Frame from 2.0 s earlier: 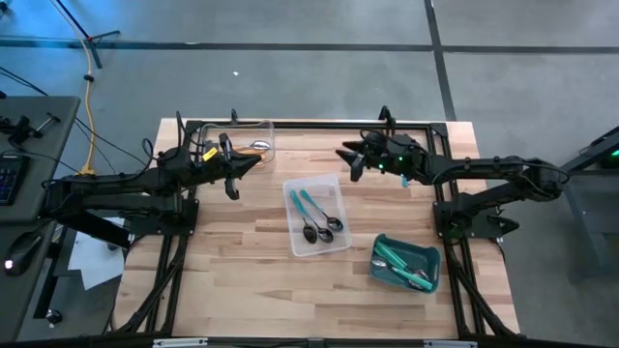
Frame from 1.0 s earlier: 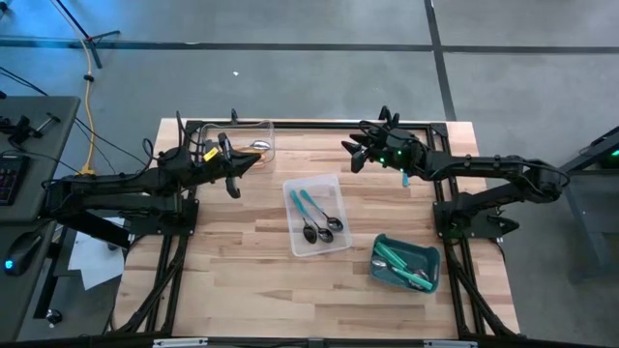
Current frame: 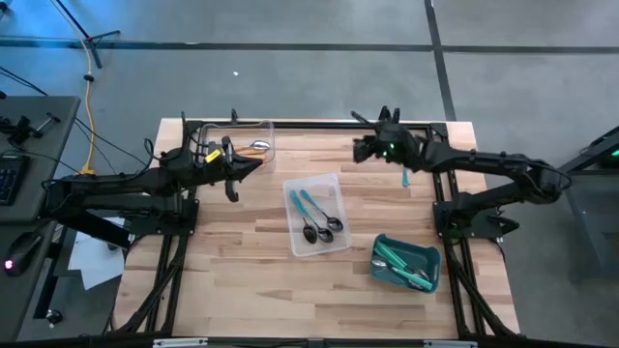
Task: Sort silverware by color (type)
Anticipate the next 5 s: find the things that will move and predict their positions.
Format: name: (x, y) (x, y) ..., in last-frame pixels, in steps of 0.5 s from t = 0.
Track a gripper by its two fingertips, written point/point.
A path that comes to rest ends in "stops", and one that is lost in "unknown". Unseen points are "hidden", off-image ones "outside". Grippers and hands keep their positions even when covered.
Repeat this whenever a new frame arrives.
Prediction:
blue-handled spoon: (404, 164) (404, 164) (404, 164) (404, 164) (402, 165) (399, 166) (397, 167) (388, 177) (386, 189) (367, 181) (350, 172)
robot's right gripper: (353, 141)/(361, 138) (398, 136)/(408, 136) (400, 153)/(409, 154) (399, 155)/(409, 156) (398, 160)/(407, 161) (398, 164)/(398, 164) (392, 161)/(392, 161) (383, 170)/(383, 170) (386, 187)/(386, 187) (364, 181)/(364, 181) (334, 170)/(334, 170)

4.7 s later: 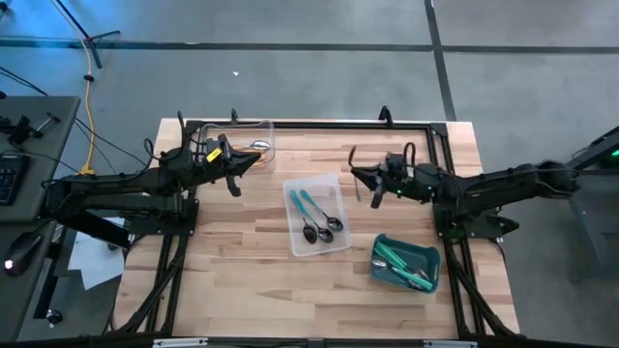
blue-handled spoon: (355, 174) (346, 171) (337, 169) (336, 169) (336, 170) (337, 172) (337, 173) (337, 173) (336, 173) (333, 176) (322, 190)
robot's right gripper: (352, 171)/(352, 171) (332, 167)/(332, 167) (333, 166)/(333, 166) (333, 166)/(333, 166) (332, 169)/(332, 169) (332, 169)/(332, 169) (332, 172)/(332, 172) (332, 172)/(332, 172) (332, 172)/(332, 172) (327, 172)/(327, 172) (297, 186)/(297, 186)

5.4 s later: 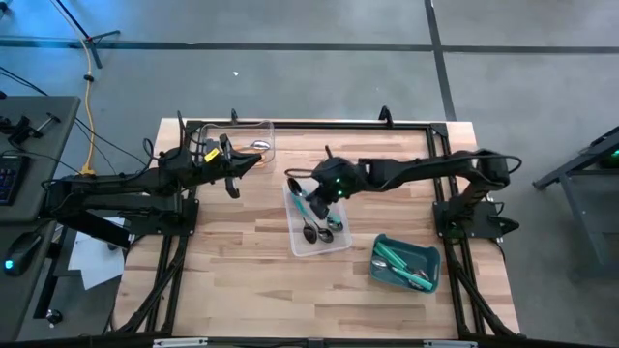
robot's right gripper: (307, 198)/(307, 198) (312, 209)/(312, 209) (314, 209)/(314, 209) (313, 209)/(314, 208) (311, 211)/(316, 208) (311, 211)/(316, 207) (310, 196)/(314, 191) (325, 177)/(328, 171) (323, 175)/(325, 168) (337, 187)/(338, 180) (356, 184)/(356, 177)

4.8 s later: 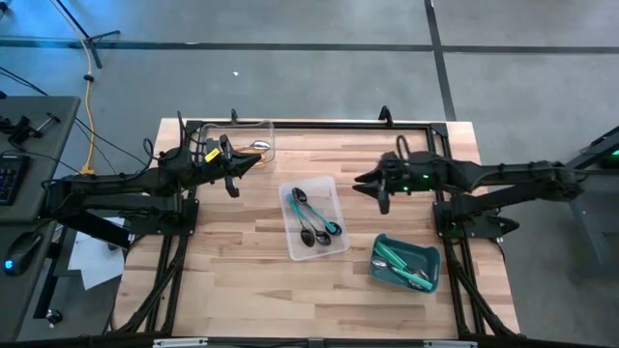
robot's left gripper: (261, 156)/(261, 156) (261, 156)/(261, 156) (261, 156)/(261, 156) (261, 156)/(261, 156) (261, 156)/(261, 156) (261, 157)/(261, 157) (250, 170)/(250, 170) (226, 167)/(226, 167) (210, 164)/(210, 164) (231, 179)/(231, 179) (237, 183)/(237, 183)

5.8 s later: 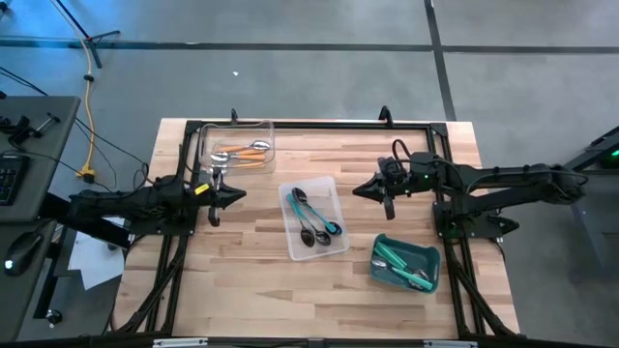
robot's right gripper: (353, 192)/(353, 192) (378, 196)/(378, 196) (396, 195)/(396, 195) (405, 195)/(405, 195) (402, 192)/(402, 192) (389, 199)/(389, 199) stops

